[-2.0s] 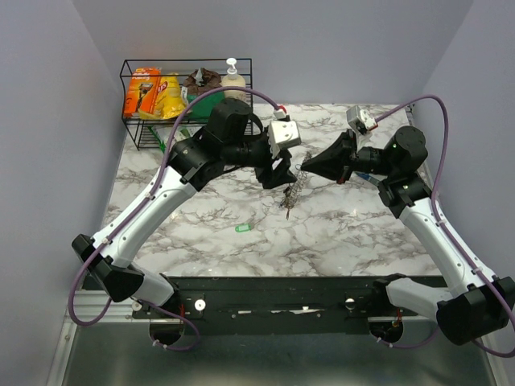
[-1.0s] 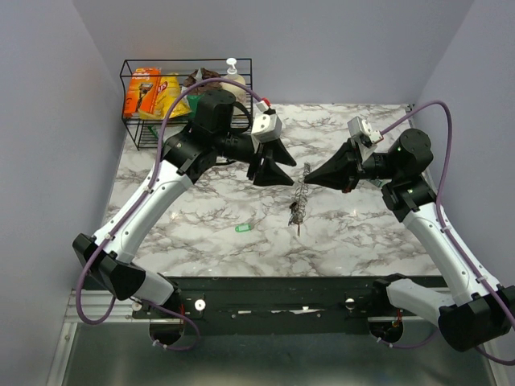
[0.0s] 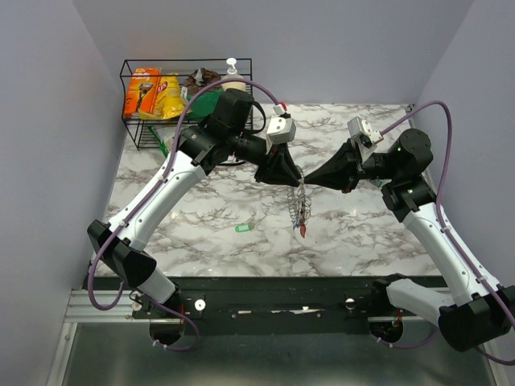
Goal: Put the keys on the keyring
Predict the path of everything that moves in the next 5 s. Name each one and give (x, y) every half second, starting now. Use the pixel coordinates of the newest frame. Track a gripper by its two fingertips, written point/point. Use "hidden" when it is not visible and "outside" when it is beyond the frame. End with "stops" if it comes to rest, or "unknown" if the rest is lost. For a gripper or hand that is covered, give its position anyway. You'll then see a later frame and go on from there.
metal disc with keyrings: (299, 195) (302, 190) (301, 188) (299, 185) (287, 180) (257, 171) (239, 184) (216, 190) (206, 188) stops
key with red tag: (303, 229) (297, 224) (290, 221) (293, 218) (293, 213) (268, 201) (253, 213) (230, 215) (229, 201) stops
key with blue tag: (295, 224) (290, 217) (284, 212) (287, 211) (287, 208) (262, 199) (246, 210) (224, 213) (223, 202) stops
robot's left gripper: (301, 178)/(300, 184) (303, 180)/(303, 181) (302, 177)/(302, 177) (300, 174)/(300, 174) (289, 165)/(289, 165) (258, 163)/(258, 163) (233, 179)/(233, 179) (215, 180)/(215, 180) (206, 175)/(206, 175) stops
robot's right gripper: (304, 179)/(304, 179) (304, 178)/(304, 178) (305, 179)/(304, 170) (310, 176)/(319, 145) (313, 152)/(330, 134) (300, 165)/(315, 153) (269, 209)/(283, 196) (254, 226)/(269, 215) (246, 224)/(257, 216) (246, 231)/(252, 227) (250, 229)/(250, 229)

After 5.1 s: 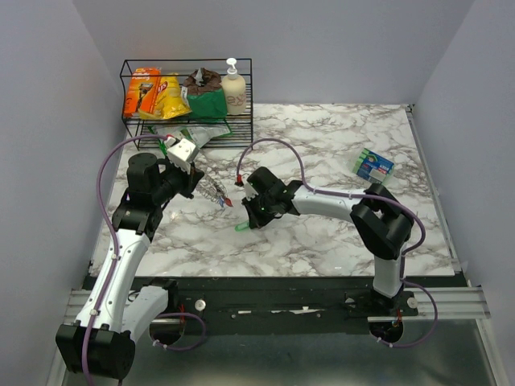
metal disc with keyrings: (205, 185) (212, 183) (229, 182) (249, 179) (257, 178) (258, 187) (263, 186) (270, 189) (274, 194) (274, 189) (274, 187)
key with green tag: (245, 225) (254, 214) (266, 202) (274, 201) (279, 202) (281, 200) (282, 193) (280, 189) (277, 190) stops
key with red tag: (227, 201) (231, 205) (249, 209) (266, 208) (269, 207) (272, 217) (272, 217) (271, 222) (271, 229) (273, 222) (269, 219)
key with blue tag: (220, 202) (225, 204) (242, 207) (259, 206) (263, 204) (265, 213) (265, 213) (264, 214) (264, 218) (266, 215) (263, 211)
robot's left gripper: (204, 172)/(204, 172) (213, 175)/(213, 175) (230, 175)/(230, 175) (252, 166)/(252, 166) (263, 171)/(263, 171) (262, 174)/(262, 174) (264, 178)/(264, 178) (271, 181)/(271, 181) stops
robot's right gripper: (250, 227)/(250, 227) (252, 213)/(252, 213) (273, 188)/(273, 188) (279, 196)/(279, 196) (282, 198)/(282, 198) (284, 195)/(284, 195) (287, 186)/(287, 186) (281, 183)/(281, 183) (278, 186)/(278, 186) stops

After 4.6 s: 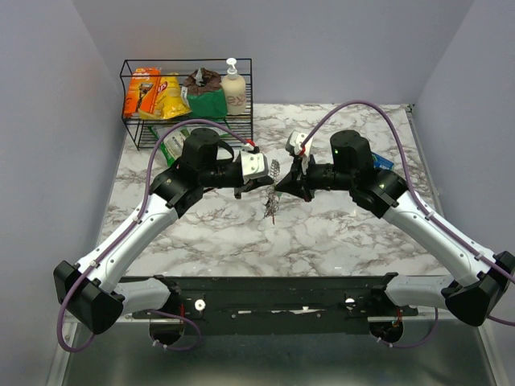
key with red tag: (274, 219) (267, 219) (266, 221) (267, 224) (269, 224) (271, 220) (273, 221) (277, 224) (285, 226) stops
key with blue tag: (266, 213) (262, 211) (260, 212) (261, 215) (263, 215) (265, 212) (266, 215) (270, 218) (277, 222) stops
robot's right gripper: (276, 187)/(276, 187) (276, 185)/(276, 185) (277, 183)/(277, 183) (277, 182)/(277, 182) (276, 179)/(276, 179) (277, 178)/(277, 178) (279, 178)/(279, 178) (279, 179)/(279, 179) (283, 188)/(297, 165) (291, 188)/(303, 158) (288, 199)/(293, 168)

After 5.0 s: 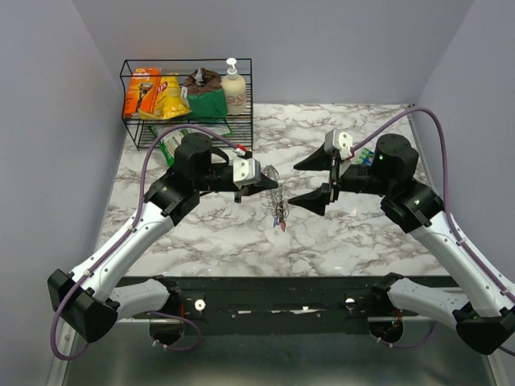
metal disc with keyrings: (275, 192) (279, 192) (283, 195) (285, 196) (283, 196) (281, 197) (285, 198) (289, 197) stops
key with green tag: (281, 191) (284, 193) (286, 194) (287, 195) (287, 194) (286, 195) (288, 195) (291, 195) stops
robot's left gripper: (279, 186)/(279, 186) (283, 185)/(283, 185) (285, 185)/(285, 185) (286, 185)/(286, 185) (286, 183)/(285, 187) (279, 166)/(280, 185) (278, 168)/(279, 186) (288, 177)/(288, 186) (290, 180)/(290, 187) (292, 184)/(292, 184) (295, 185)/(295, 186)
robot's right gripper: (289, 199)/(293, 168) (287, 194)/(289, 173) (287, 189)/(288, 176) (286, 183)/(286, 183) (286, 183)/(286, 183) (285, 187)/(285, 187) (287, 186)/(287, 186) (291, 187)/(291, 187) (293, 186)/(293, 186) stops

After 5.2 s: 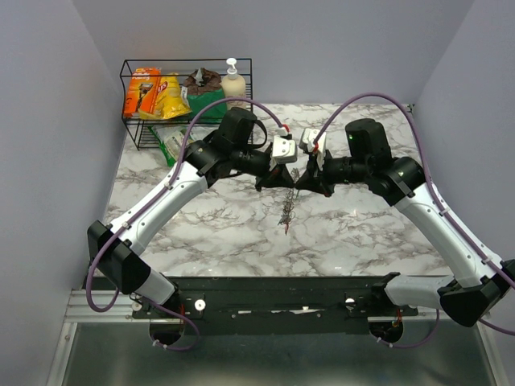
key with red tag: (286, 228) (291, 232) (291, 228) (287, 223) (289, 222) (288, 222) (297, 222) (295, 223) (285, 224) (297, 222) (303, 227)
key with blue tag: (281, 220) (285, 225) (284, 222) (281, 218) (282, 217) (282, 217) (289, 217) (287, 218) (276, 217) (290, 219) (295, 224)
robot's right gripper: (295, 185)/(295, 185) (295, 191)/(300, 176) (298, 179)/(307, 162) (296, 183)/(299, 169) (294, 178)/(294, 176) (292, 179)/(295, 170) (294, 175)/(294, 175) (294, 180)/(294, 180) (292, 185)/(293, 180) (301, 188)/(308, 169) (302, 193)/(305, 173)

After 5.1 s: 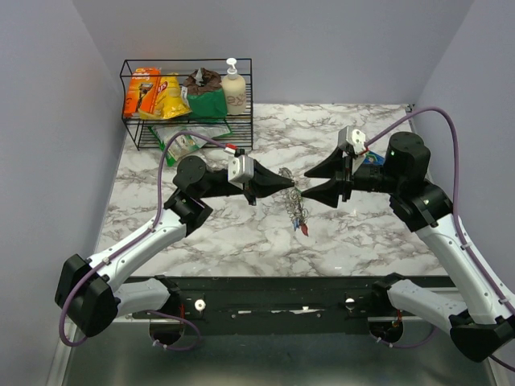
metal disc with keyrings: (291, 195) (291, 195) (291, 195) (293, 199) (295, 201) (296, 194) (300, 198) stops
key with red tag: (304, 228) (294, 230) (294, 230) (294, 234) (287, 235) (297, 226) (292, 231) stops
key with blue tag: (295, 224) (287, 225) (287, 224) (288, 227) (282, 226) (290, 220) stops
robot's left gripper: (295, 182)/(295, 182) (296, 185)/(296, 185) (297, 185)/(297, 185) (297, 183)/(297, 183) (293, 170)/(293, 186) (293, 164)/(293, 185) (300, 175)/(299, 191) (302, 184)/(302, 191) (303, 182)/(303, 189) (303, 182)/(303, 188) (303, 177)/(303, 186)
robot's right gripper: (301, 193)/(304, 174) (299, 189)/(299, 178) (297, 185)/(297, 185) (297, 185)/(297, 185) (297, 188)/(297, 188) (300, 182)/(300, 182) (303, 185)/(303, 185) stops

